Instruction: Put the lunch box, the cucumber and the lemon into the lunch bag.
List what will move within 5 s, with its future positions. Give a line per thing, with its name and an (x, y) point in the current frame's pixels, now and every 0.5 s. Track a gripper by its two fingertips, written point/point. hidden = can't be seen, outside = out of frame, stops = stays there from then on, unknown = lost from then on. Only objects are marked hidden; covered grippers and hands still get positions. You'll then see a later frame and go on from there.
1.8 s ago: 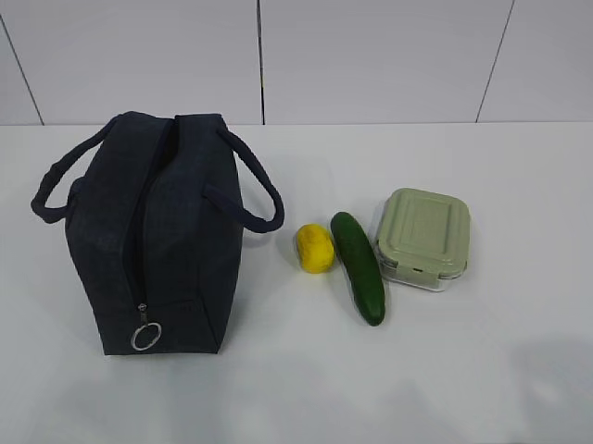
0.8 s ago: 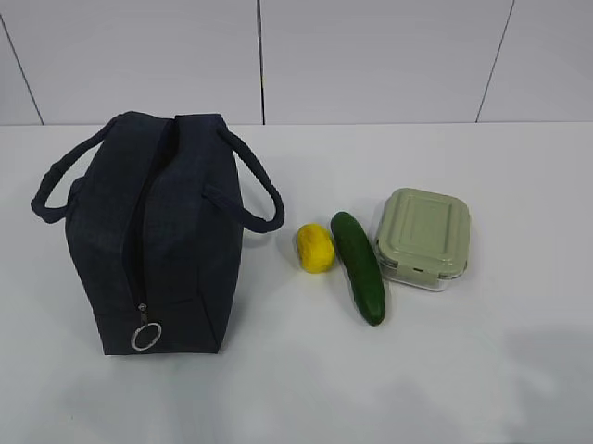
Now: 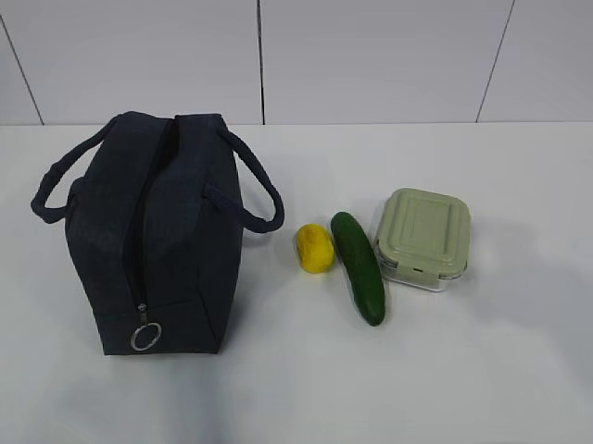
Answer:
robot's right gripper: outside (537, 255)/(588, 267) (487, 186)/(524, 206) (503, 173)/(520, 206) (492, 203)/(511, 234) (490, 199)/(508, 232) (476, 193)/(491, 228) (467, 214)/(484, 252) (463, 222)/(476, 258) (454, 214)/(466, 248) (436, 224)/(448, 258)

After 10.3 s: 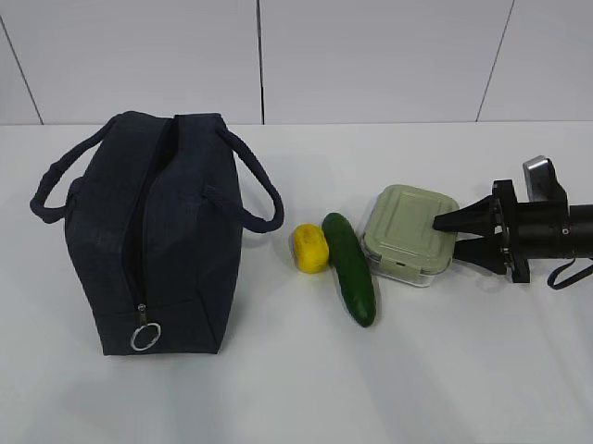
green-lidded lunch box: (410, 235) (410, 235) (410, 235) (410, 235) (411, 234) (412, 232) (413, 231) (415, 221) (419, 206) (415, 184) (390, 163)
robot's right gripper: (435, 226)/(442, 248) (434, 226)/(442, 248) (435, 227)/(442, 248) (435, 227)/(442, 247) (435, 227)/(442, 248) (437, 224)/(444, 244) (437, 224)/(444, 245) (440, 214)/(447, 235) (445, 194)/(452, 215) (448, 177)/(456, 199) (422, 151)/(429, 175)

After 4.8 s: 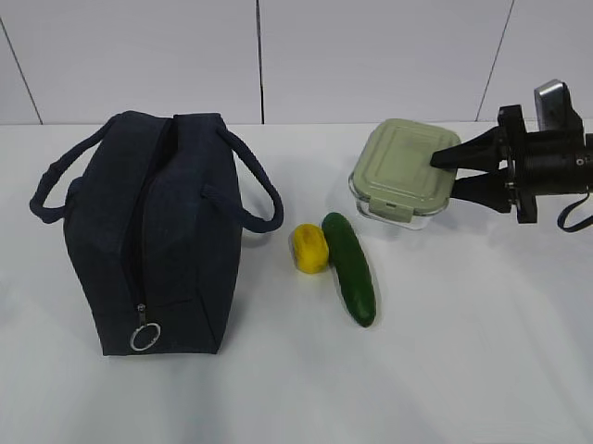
navy lunch bag: (155, 233) (155, 233) (155, 233) (154, 233) (154, 229) (159, 206) (151, 195) (162, 177) (170, 175) (165, 193) (160, 213)
green-lidded lunch box: (404, 173) (368, 147) (330, 122) (287, 112) (250, 122) (234, 139) (233, 173) (211, 161) (196, 161) (191, 193) (179, 220)
robot's left gripper: outside outside (7, 144)/(35, 138) (74, 175)/(109, 165) (110, 170)/(111, 170) (146, 128)/(146, 128) (170, 111)/(171, 111) (195, 104)/(196, 104) (206, 83)/(206, 82) (196, 113)/(196, 113) (202, 155)/(203, 155)
robot's right gripper: (432, 164)/(439, 186) (395, 137)/(402, 161) (369, 101)/(374, 129) (322, 100)/(329, 130) (289, 107)/(297, 138) (269, 114)/(279, 146) (268, 169)/(278, 196) (229, 130)/(240, 158) (224, 165)/(235, 190) (220, 172)/(230, 196) (202, 209)/(215, 231)

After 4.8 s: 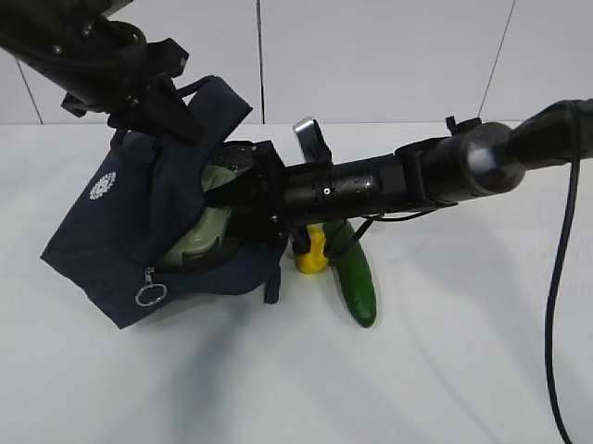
navy lunch bag: (161, 210) (159, 216) (158, 220) (155, 222) (153, 223) stops
green-lidded lunch box: (181, 216) (177, 227) (173, 233) (166, 238) (163, 240) stops
green cucumber: (351, 267) (354, 267) (368, 263) (374, 262) (366, 266) stops
robot's left gripper: (200, 138)/(200, 138) (204, 159)/(204, 159) (202, 160)/(203, 160) (197, 163)/(197, 163) (194, 168)/(194, 168) (173, 166)/(173, 166) (163, 165)/(163, 165) stops
robot's right gripper: (205, 200)/(217, 222) (201, 216)/(213, 237) (202, 218)/(215, 241) (194, 207)/(209, 239) (187, 204)/(201, 240) (185, 191)/(199, 228) (185, 203)/(209, 236) (252, 214)/(291, 231) (352, 233)/(397, 233) (359, 214)/(402, 211) (352, 234)/(392, 231)

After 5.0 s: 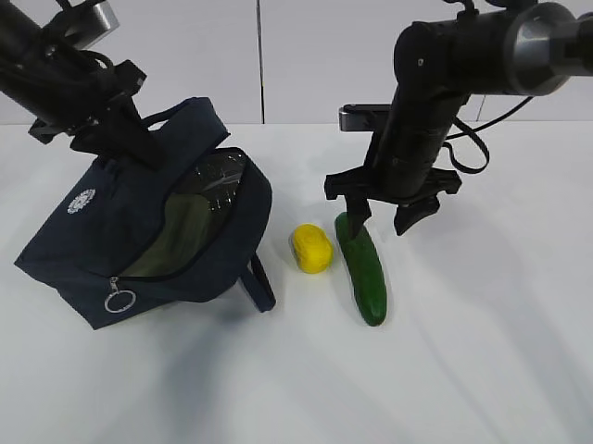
navy lunch bag: (150, 220) (150, 220) (150, 220) (150, 220) (149, 221) (149, 221) (152, 218) (162, 214) (169, 212) (159, 212) (149, 212)
green-lidded lunch box: (161, 238) (161, 238) (161, 238) (161, 238) (161, 239) (161, 239) (164, 237) (174, 234) (180, 233) (173, 234) (166, 234)
green cucumber: (362, 267) (362, 267) (365, 267) (368, 268) (365, 254) (333, 231) (253, 201) (217, 183) (209, 180) hidden hidden
robot's left gripper: (160, 164)/(160, 164) (160, 164)/(160, 164) (160, 164)/(160, 164) (160, 164)/(160, 164) (153, 168)/(153, 168) (145, 172)/(145, 172) (162, 159)/(162, 159) (183, 138)/(183, 138) (186, 136)/(186, 136) (177, 137)/(178, 137) (110, 142)/(110, 142)
robot's right gripper: (351, 233)/(391, 230) (346, 241)/(385, 238) (342, 262)/(380, 259) (347, 269)/(375, 267) (351, 274)/(375, 272) (296, 219)/(319, 221) (217, 175)/(237, 188) (196, 165)/(211, 186) (197, 163)/(218, 191) (186, 164)/(212, 198) (196, 162)/(217, 198)

